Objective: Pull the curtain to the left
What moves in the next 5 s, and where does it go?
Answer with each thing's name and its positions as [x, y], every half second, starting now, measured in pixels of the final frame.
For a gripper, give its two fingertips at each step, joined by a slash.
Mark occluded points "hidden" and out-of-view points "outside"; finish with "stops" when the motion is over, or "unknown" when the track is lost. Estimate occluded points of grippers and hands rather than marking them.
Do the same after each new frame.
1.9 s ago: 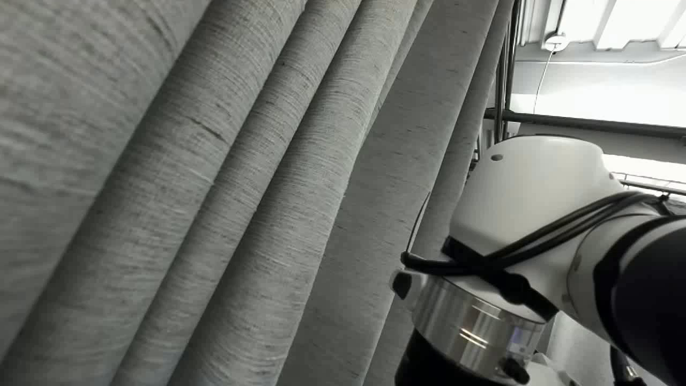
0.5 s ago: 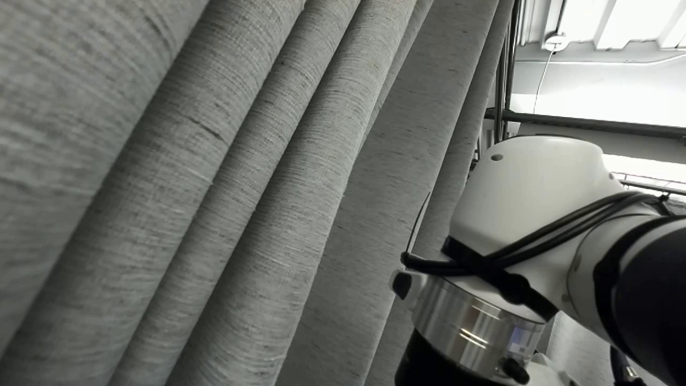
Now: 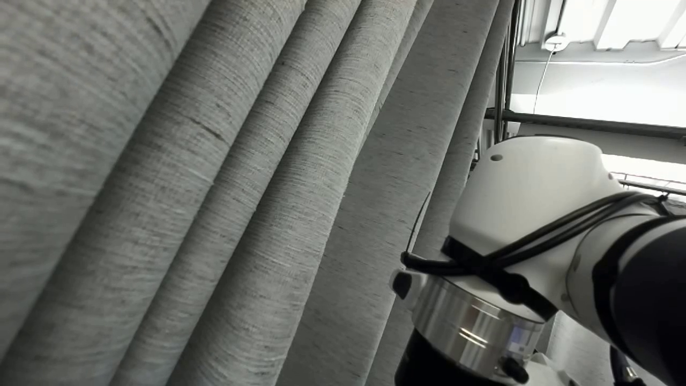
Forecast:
gripper: outside outside outside outside outside outside [431, 375]/outside [431, 375]/outside [431, 375]/outside [424, 373]/[383, 385] [428, 360]/[393, 362]

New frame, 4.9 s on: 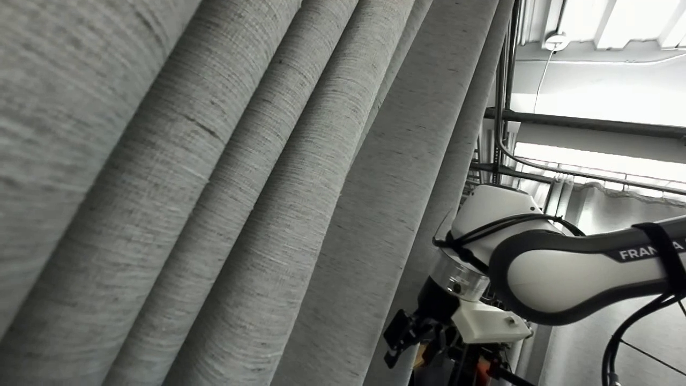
grey curtain: [227, 180] [228, 182] [230, 183] [230, 184] [229, 184] [224, 184] [212, 181] [200, 180] [191, 181] [181, 183] [169, 180]
gripper: [425, 361]/[390, 365] [440, 338]/[405, 338] [439, 295]/[407, 289] [440, 263]/[409, 255] [435, 234]/[407, 225] [415, 229]/[403, 226] [381, 219]/[381, 219] [324, 177]/[324, 177] [280, 128]/[279, 128] [220, 62]/[219, 61] outside

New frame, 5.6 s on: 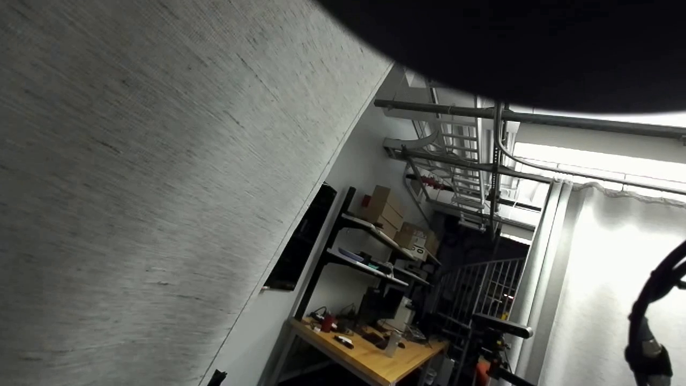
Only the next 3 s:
grey curtain: [153, 175] [160, 182] [166, 188] [179, 179] [183, 176] [189, 178] [193, 179]

